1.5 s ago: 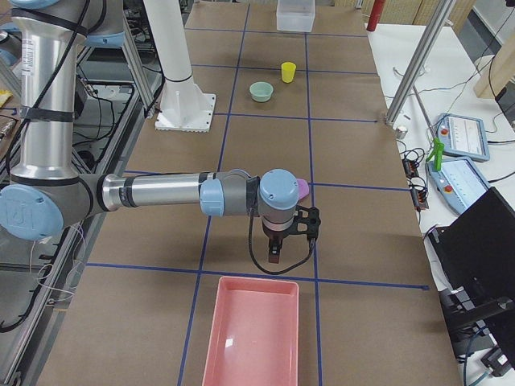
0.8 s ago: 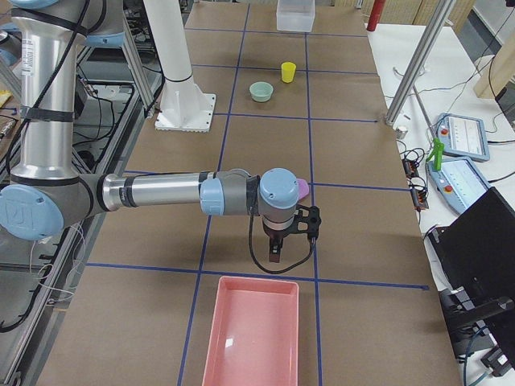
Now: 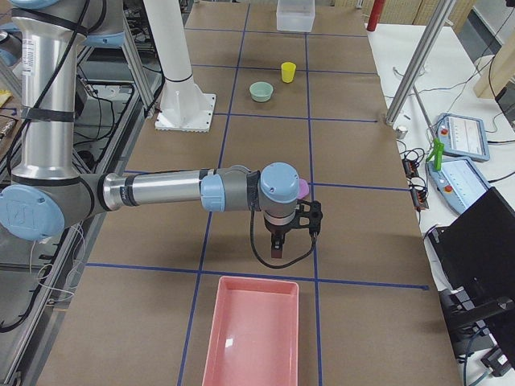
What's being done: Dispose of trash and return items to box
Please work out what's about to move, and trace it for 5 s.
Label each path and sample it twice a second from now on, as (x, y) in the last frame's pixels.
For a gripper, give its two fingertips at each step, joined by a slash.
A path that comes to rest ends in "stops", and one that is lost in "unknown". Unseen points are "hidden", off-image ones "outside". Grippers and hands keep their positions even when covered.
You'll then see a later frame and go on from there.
yellow cup: (288, 72) (288, 72) (288, 72) (288, 72) (288, 72) (288, 72) (288, 72) (288, 71) (288, 66) (287, 62) hidden
robot's left gripper: outside outside outside outside (297, 20)/(301, 27) (290, 42)/(294, 49) (289, 50)/(292, 57) (288, 58)/(291, 64) (290, 63)/(290, 64) (292, 42)/(292, 42) (307, 6)/(307, 6)
robot's right gripper: (281, 224)/(278, 252) (280, 223)/(278, 251) (281, 222)/(278, 251) (281, 219)/(279, 247) (282, 217)/(280, 245) (281, 217)/(280, 245) (281, 216)/(280, 245) (281, 216)/(280, 244) (281, 217)/(279, 245) (283, 212)/(282, 240) (283, 203)/(284, 230)

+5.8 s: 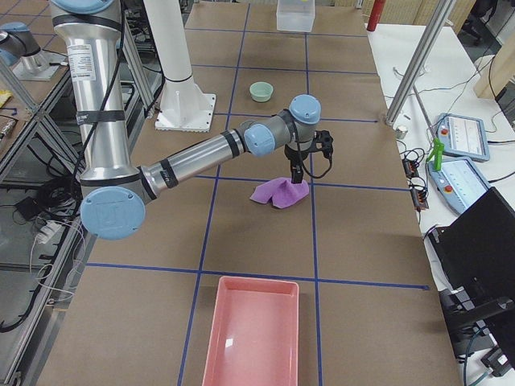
yellow cup: hidden (299, 3) (299, 6) (298, 10) (296, 14) (296, 14) (296, 14) (296, 14) (296, 14) (296, 14) hidden
purple cloth: (281, 192) (281, 192) (281, 192) (281, 192) (281, 192) (281, 192) (281, 192) (287, 193) (295, 194) (303, 195) (305, 200)
robot's left gripper: outside outside outside (300, 2)/(300, 2) (298, 2)/(300, 5) outside/(302, 2) outside outside outside outside/(317, 5) (299, 34)/(304, 40)
robot's right gripper: (291, 161)/(294, 182) (286, 159)/(290, 178) (286, 163)/(290, 182) (287, 167)/(290, 186) (287, 168)/(290, 187) (288, 173)/(291, 191) (287, 176)/(291, 194) (282, 179)/(286, 195) (288, 186)/(288, 187) (302, 184)/(302, 185) (308, 184)/(308, 185)

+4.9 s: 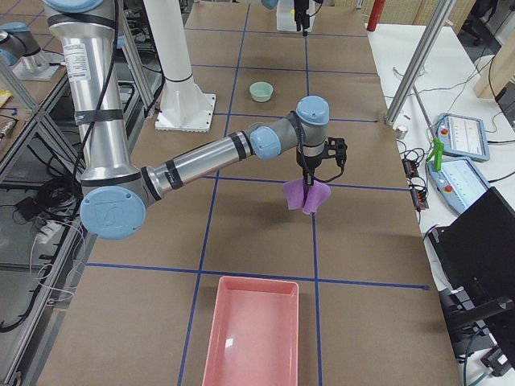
pale green bowl: (261, 92) (261, 92) (261, 92) (261, 92) (271, 79) (280, 67) (289, 51) (296, 26) (301, 5) (298, 6) (294, 7)
purple cloth: (307, 195) (297, 214) (288, 233) (279, 251) (271, 277) (263, 303) (258, 324) (259, 332) (260, 339) stops
robot's left gripper: (303, 28)/(308, 33) (286, 54)/(291, 60) (270, 70)/(273, 78) (261, 79)/(263, 86) (261, 84)/(261, 84) (272, 69)/(272, 69) (290, 45)/(290, 45) (302, 18)/(302, 18) outside outside outside
robot's right gripper: (307, 184)/(307, 184) (305, 197)/(305, 198) (292, 220)/(292, 221) (280, 236)/(280, 237) (273, 249)/(273, 250) (263, 277)/(263, 278) (260, 323)/(261, 324) (271, 307)/(273, 323) (290, 236)/(292, 266) (292, 185)/(292, 211) (289, 160)/(288, 184)

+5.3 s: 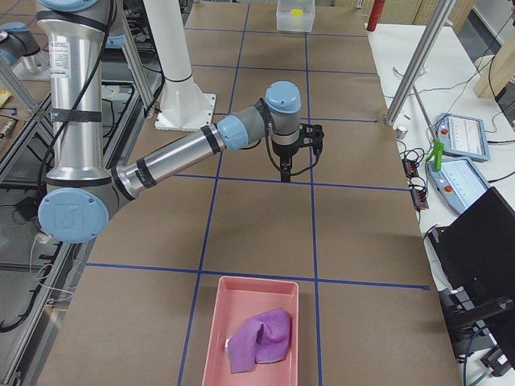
robot's right gripper: (288, 158)/(287, 181) (286, 162)/(285, 185) (285, 165)/(284, 188) (283, 170)/(281, 193) (273, 191)/(272, 216) (273, 227)/(267, 253) (269, 247)/(264, 276) (265, 252)/(261, 282) (261, 252)/(254, 282) stops

